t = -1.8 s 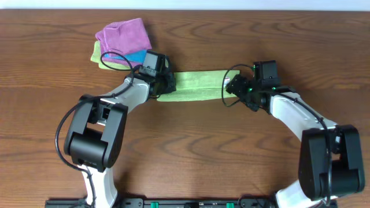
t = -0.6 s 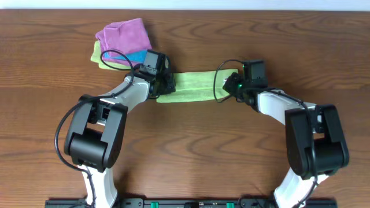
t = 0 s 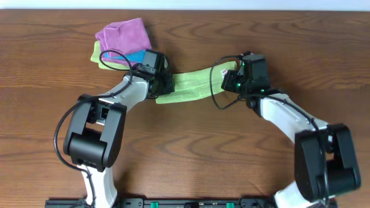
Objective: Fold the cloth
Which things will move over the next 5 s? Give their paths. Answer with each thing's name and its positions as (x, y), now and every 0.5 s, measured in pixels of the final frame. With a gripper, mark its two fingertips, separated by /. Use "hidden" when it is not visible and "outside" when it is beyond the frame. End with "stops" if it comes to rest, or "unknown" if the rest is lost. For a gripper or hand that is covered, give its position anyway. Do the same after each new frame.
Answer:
light green cloth: (197, 84) (191, 85) (185, 83) (182, 83) (180, 83) (178, 83) (176, 85) (176, 86) (175, 87) (175, 88) (171, 88)
robot's left gripper: (171, 86)/(171, 86) (171, 86)/(171, 86) (171, 85)/(171, 85) (171, 83)/(172, 83) (164, 76)/(165, 75) (144, 66)/(144, 66) (134, 66)/(135, 66) (130, 66)/(130, 65) (130, 66)/(130, 65) (129, 64)/(130, 64) (123, 62)/(124, 62)
robot's right gripper: (224, 76)/(224, 76) (210, 73)/(210, 73) (195, 72)/(195, 72) (188, 70)/(188, 70) (185, 69)/(185, 69) (175, 74)/(175, 74) (167, 79)/(167, 79) (164, 82)/(164, 82) (162, 87)/(162, 87) (155, 92)/(162, 90) (146, 96)/(156, 92)

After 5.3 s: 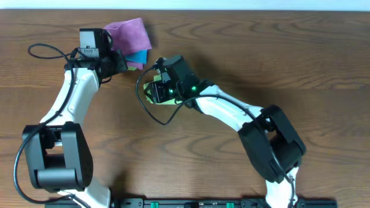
light green cloth: (171, 88) (171, 88) (171, 88) (171, 88) (171, 88) (171, 88) (172, 88) (178, 84) (174, 69) (140, 28) (127, 25)
robot's left gripper: (121, 62)/(121, 61) (118, 67)/(133, 61) (126, 80)/(145, 69) (138, 94)/(156, 79) (151, 104)/(166, 88) (158, 107)/(170, 88) (159, 102)/(171, 84) (169, 91)/(170, 90) (177, 69)/(178, 68) (133, 25)/(134, 24) (121, 24)/(122, 24)
robot's right gripper: (145, 92)/(156, 89) (185, 70)/(210, 71) (239, 84)/(266, 84) (257, 129)/(283, 132) (256, 135)/(283, 137) stops

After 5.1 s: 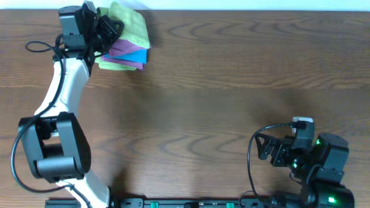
light green cloth: (125, 25) (130, 34) (125, 33) (120, 33) (120, 33) (120, 33) (118, 37) stops
robot's left gripper: (122, 25)/(122, 25) (123, 37)/(123, 37) (110, 39)/(111, 38) (107, 42)/(112, 36) (98, 44)/(107, 34) (98, 45)/(108, 34) (94, 53)/(105, 42) (89, 52)/(101, 41) (85, 48)/(97, 37) (81, 43)/(95, 32) (76, 41)/(96, 28)

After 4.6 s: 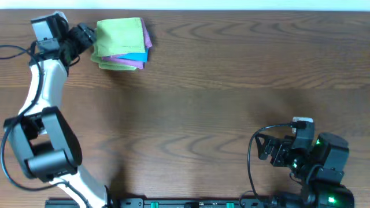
robot's left gripper: (78, 40)/(93, 28) (83, 45)/(105, 34) (107, 51)/(131, 44) (108, 54)/(133, 49) (102, 87)/(131, 90) (97, 120)/(128, 126) (97, 130)/(127, 135) (92, 137)/(121, 140) (92, 142)/(121, 143) (88, 144)/(117, 141) (86, 140)/(115, 137)

